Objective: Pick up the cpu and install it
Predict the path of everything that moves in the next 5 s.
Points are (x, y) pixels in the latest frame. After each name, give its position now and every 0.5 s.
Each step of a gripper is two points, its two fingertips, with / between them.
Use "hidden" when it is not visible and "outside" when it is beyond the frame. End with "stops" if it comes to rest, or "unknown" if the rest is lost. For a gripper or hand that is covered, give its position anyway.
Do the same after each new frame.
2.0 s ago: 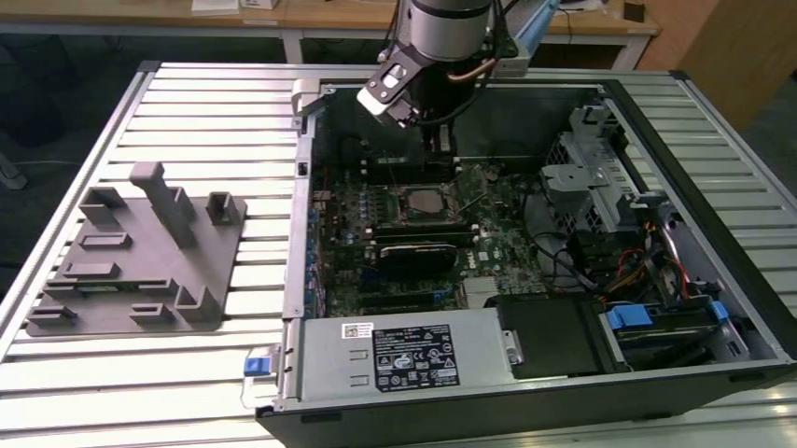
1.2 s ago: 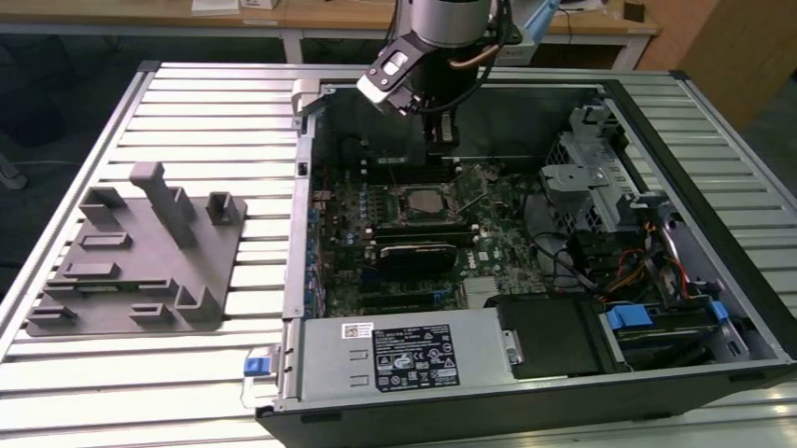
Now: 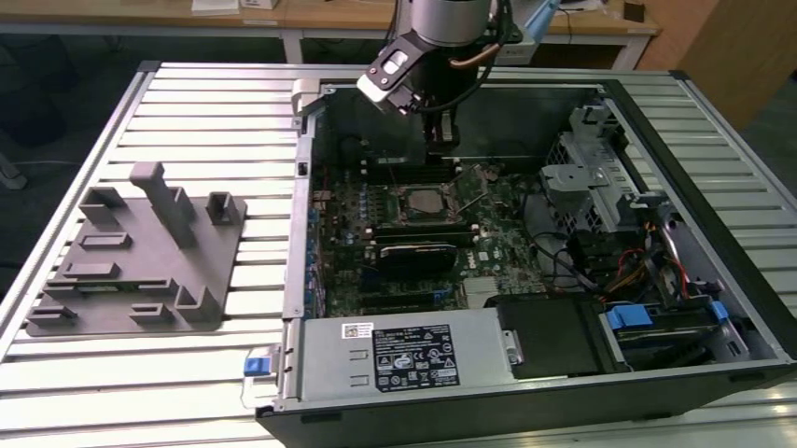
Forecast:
gripper: (432, 163)/(432, 163) (436, 163)/(436, 162) (443, 162)/(443, 162) (451, 162)/(451, 162) (460, 162)/(460, 162) (470, 162)/(470, 162) (478, 163)/(478, 163) (486, 164)/(485, 164) (491, 168)/(491, 167) (496, 170)/(495, 170) (497, 174)/(497, 174)

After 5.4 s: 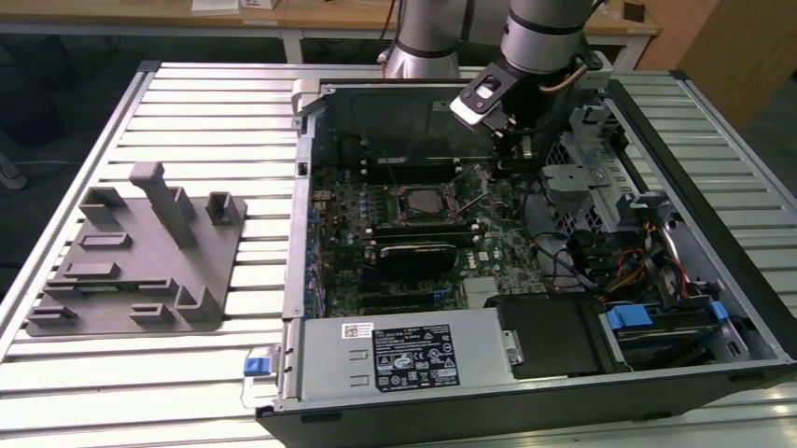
metal CPU socket lever: (471, 203) (471, 203) (471, 203) (469, 201) (464, 200) (458, 198) (453, 198) (449, 198) stops
gripper: (498, 176)/(498, 176) (497, 179)/(497, 178) (494, 179)/(494, 179) (487, 180)/(487, 179) (480, 180)/(480, 180) (471, 180)/(471, 180) (462, 180)/(462, 180) (460, 180)/(460, 180) (460, 180)/(460, 180) (453, 182)/(453, 182) (448, 185)/(448, 185)

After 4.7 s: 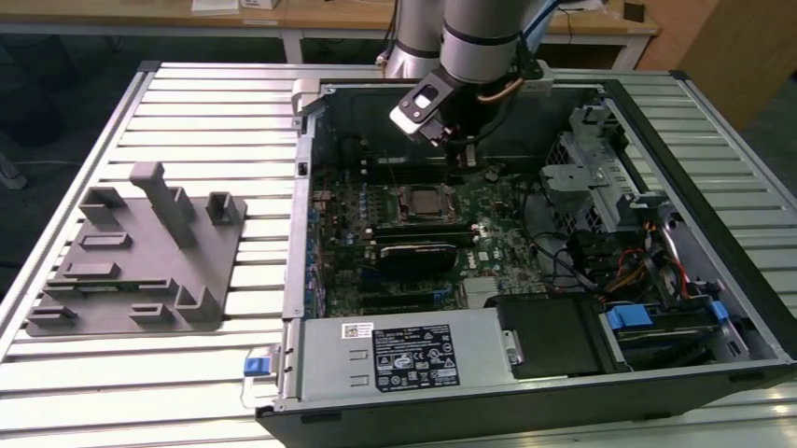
gripper: (451, 183)/(451, 183) (445, 186)/(445, 185) (438, 187)/(438, 187) (436, 189)/(436, 189) stops

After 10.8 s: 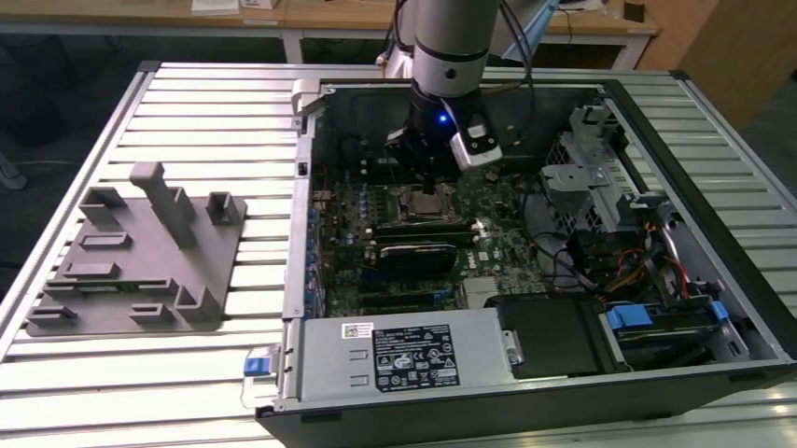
gripper: (428, 190)/(427, 190) (427, 190)/(427, 190) (427, 191)/(427, 191) (427, 192)/(427, 192) (427, 194)/(426, 194) (419, 195)/(419, 195) (416, 198)/(415, 198) (414, 200)/(414, 200) (411, 202)/(411, 202) stops

